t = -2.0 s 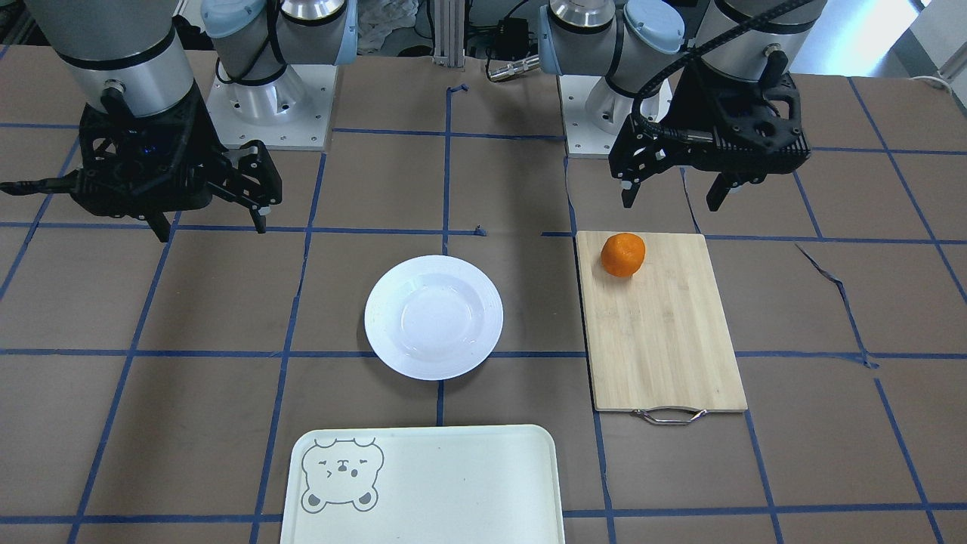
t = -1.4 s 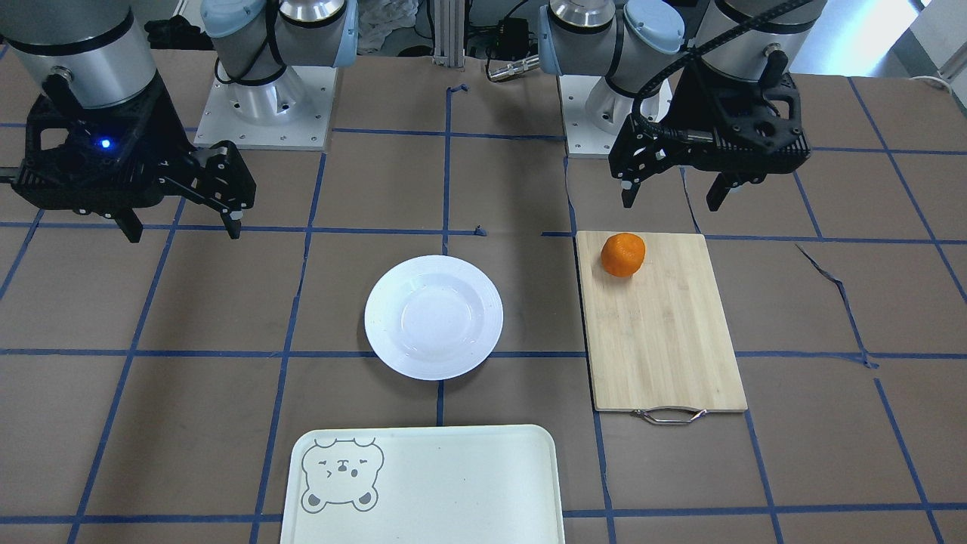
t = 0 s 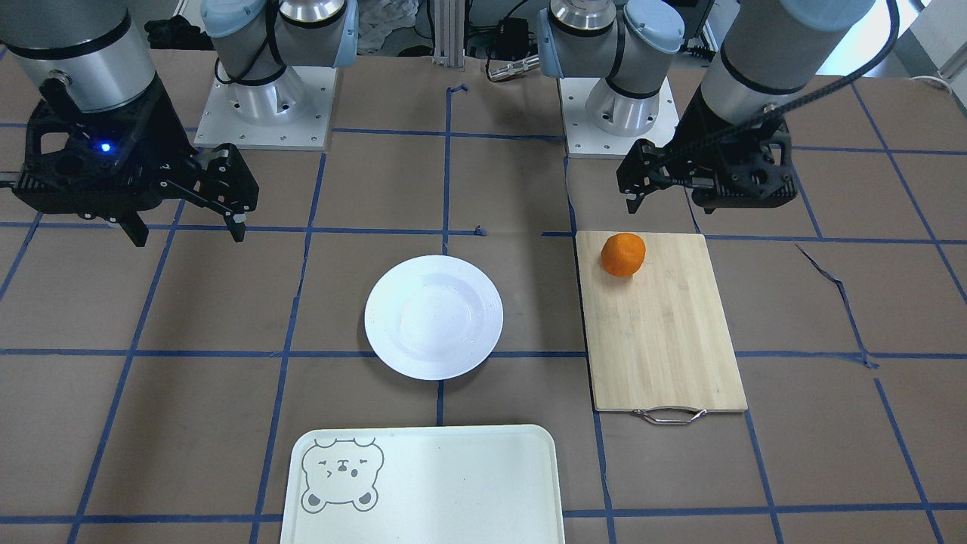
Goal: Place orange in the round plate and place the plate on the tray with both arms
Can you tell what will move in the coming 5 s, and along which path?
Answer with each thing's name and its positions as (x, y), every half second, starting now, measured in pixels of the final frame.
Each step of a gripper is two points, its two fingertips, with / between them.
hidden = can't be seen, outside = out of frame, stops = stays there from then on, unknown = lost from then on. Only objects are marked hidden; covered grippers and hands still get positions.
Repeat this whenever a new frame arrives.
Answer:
orange: (623, 254) (623, 254) (621, 256) (620, 268) (611, 283) (518, 306) (456, 313) (446, 314) stops
robot's left gripper: (702, 206)/(633, 207) (664, 218)/(609, 217) (650, 245)/(601, 240) (640, 255)/(604, 251) (628, 274)/(590, 277) (529, 293)/(493, 305) (461, 301)/(426, 315) (470, 297)/(423, 313) (532, 291)/(476, 304) (652, 224)/(583, 227) (684, 213)/(611, 214)
robot's right gripper: (238, 236)/(149, 240) (239, 237)/(149, 241) (239, 238)/(150, 242) (239, 238)/(150, 242) (239, 238)/(150, 242) (239, 238)/(150, 242) (239, 238)/(150, 242) (236, 236)/(146, 240) (248, 242)/(161, 249) (339, 291)/(279, 304) (391, 300)/(346, 315)

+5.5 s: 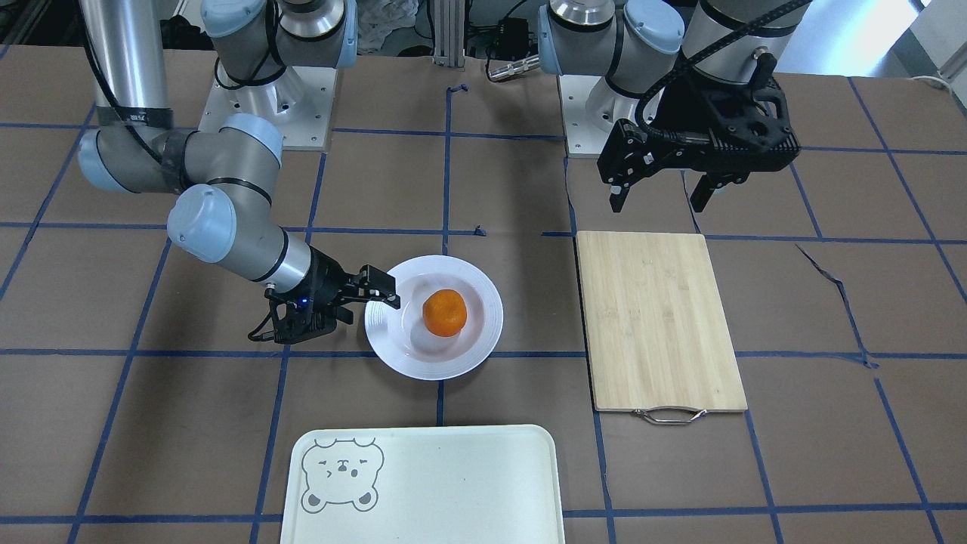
orange: (444, 313) (444, 313) (445, 313) (446, 313) (447, 329) (448, 346) (445, 383) (436, 447) (427, 512) (422, 520) (423, 520)
white round plate: (434, 316) (434, 316) (435, 316) (437, 317) (435, 332) (433, 349) (428, 382) (419, 441) (409, 500) (407, 510) (406, 511)
robot's right gripper: (398, 304)/(354, 318) (403, 308)/(361, 312) (417, 309)/(376, 311) (414, 319)/(385, 322) (405, 323)/(398, 323) (398, 335)/(395, 336) (384, 373)/(380, 373) (368, 477)/(364, 477) (364, 507)/(360, 506) (343, 506)/(318, 498) (245, 475)/(195, 464)

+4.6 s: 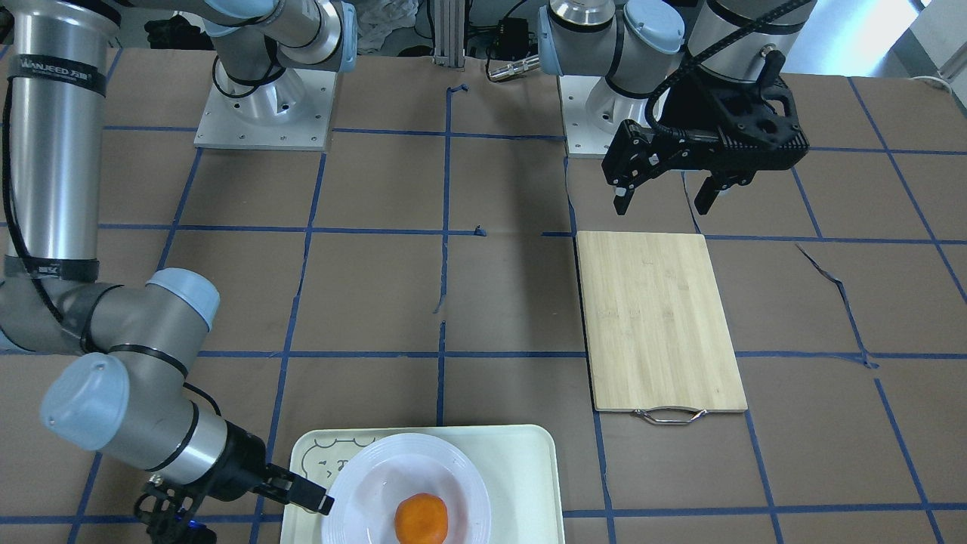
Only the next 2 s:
robot's right gripper: (327, 506)/(298, 496) (222, 455)/(165, 444) (232, 319)/(159, 312) (239, 214)/(160, 211) (262, 197)/(176, 197)

